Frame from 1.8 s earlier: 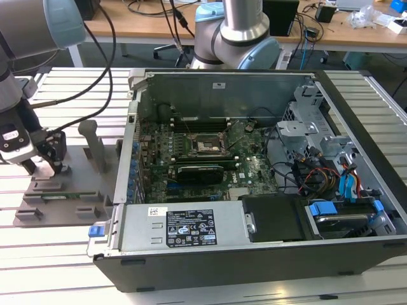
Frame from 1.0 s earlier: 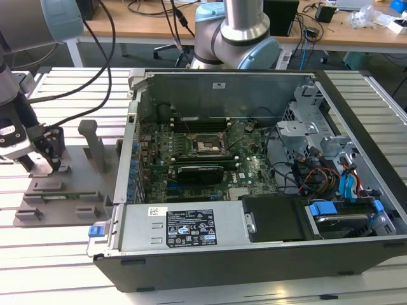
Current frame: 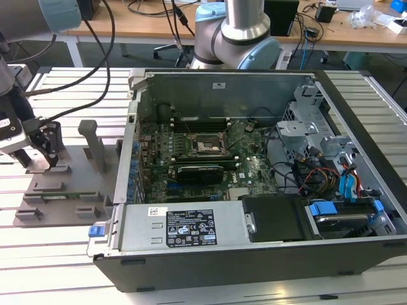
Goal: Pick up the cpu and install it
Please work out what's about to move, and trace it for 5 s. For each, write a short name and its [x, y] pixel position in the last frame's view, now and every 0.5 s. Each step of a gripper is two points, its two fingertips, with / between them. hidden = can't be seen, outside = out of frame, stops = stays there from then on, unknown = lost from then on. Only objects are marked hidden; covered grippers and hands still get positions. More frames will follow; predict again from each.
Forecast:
silver square CPU chip: [38, 163] [36, 161] [35, 159] [33, 158] [32, 156] [30, 155] [29, 153] [28, 151] [26, 149] [24, 147] [22, 145]
gripper: [54, 166]/[31, 168] [53, 165]/[30, 166] [52, 162]/[28, 163] [50, 160]/[26, 161] [49, 158]/[25, 159] [48, 157]/[24, 158] [47, 155]/[22, 156] [46, 153]/[21, 155] [45, 152]/[20, 153] [44, 150]/[18, 151] [43, 148]/[17, 149]

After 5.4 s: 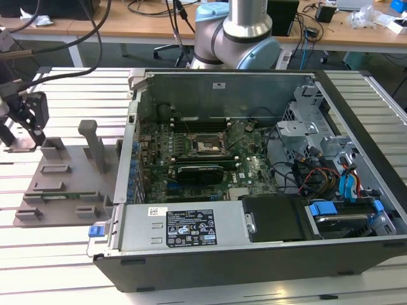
silver square CPU chip: [21, 144] [20, 141] [18, 139] [17, 137] [11, 127] [9, 124] [6, 119] [3, 114] [2, 112] [1, 110] [8, 109]
gripper: [42, 146]/[15, 147] [41, 144]/[14, 145] [39, 142]/[13, 143] [38, 140]/[11, 141] [34, 133]/[6, 134] [30, 127]/[2, 128] [27, 122]/outside [24, 117]/outside [22, 114]/outside [23, 114]/outside [32, 114]/[2, 115]

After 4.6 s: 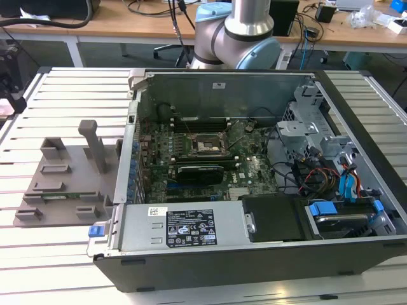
silver square CPU chip: [1, 109] [10, 109] [20, 110] [29, 110] [39, 110] [47, 110] [55, 110] [63, 110] [71, 110] [79, 109] [88, 109]
gripper: [24, 114]/outside [34, 114]/[4, 115] [47, 114]/[17, 115] [54, 114]/[25, 115] [63, 114]/[34, 115] [70, 114]/[41, 115] [78, 114]/[49, 115] [86, 114]/[58, 114] [94, 114]/[66, 114] [102, 114]/[74, 114] [108, 113]/[81, 114]

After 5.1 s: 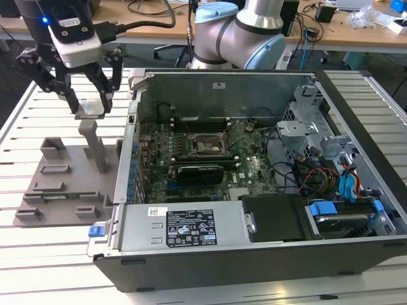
silver square CPU chip: [90, 109] [98, 109] [106, 109] [114, 109] [122, 108] [128, 108] [135, 108] [144, 108] [152, 108] [162, 109] [171, 110]
gripper: [110, 113]/[83, 114] [119, 113]/[92, 114] [126, 113]/[99, 114] [133, 113]/[106, 114] [141, 113]/[114, 114] [147, 113]/[121, 114] [152, 113]/[126, 114] [158, 113]/[132, 114] [168, 113]/[142, 114] [177, 113]/[152, 114] [185, 114]/[160, 115]

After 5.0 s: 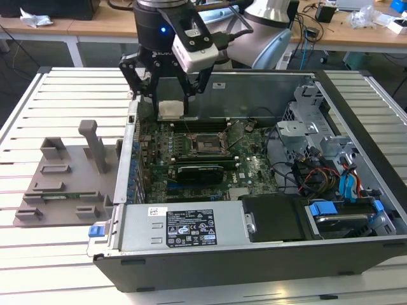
silver square CPU chip: [171, 110] [178, 112] [185, 113] [192, 115] [197, 117] [200, 118] [204, 120] [207, 121] [209, 123] stops
gripper: [185, 114]/[160, 115] [191, 116]/[167, 116] [199, 117]/[175, 118] [204, 118]/[181, 119] [210, 120]/[187, 121] [215, 121]/[192, 122] [217, 123]/[195, 124] [219, 124]/[197, 125] [220, 125]/[198, 126] [221, 127]/[200, 128] [222, 128]/[201, 129]

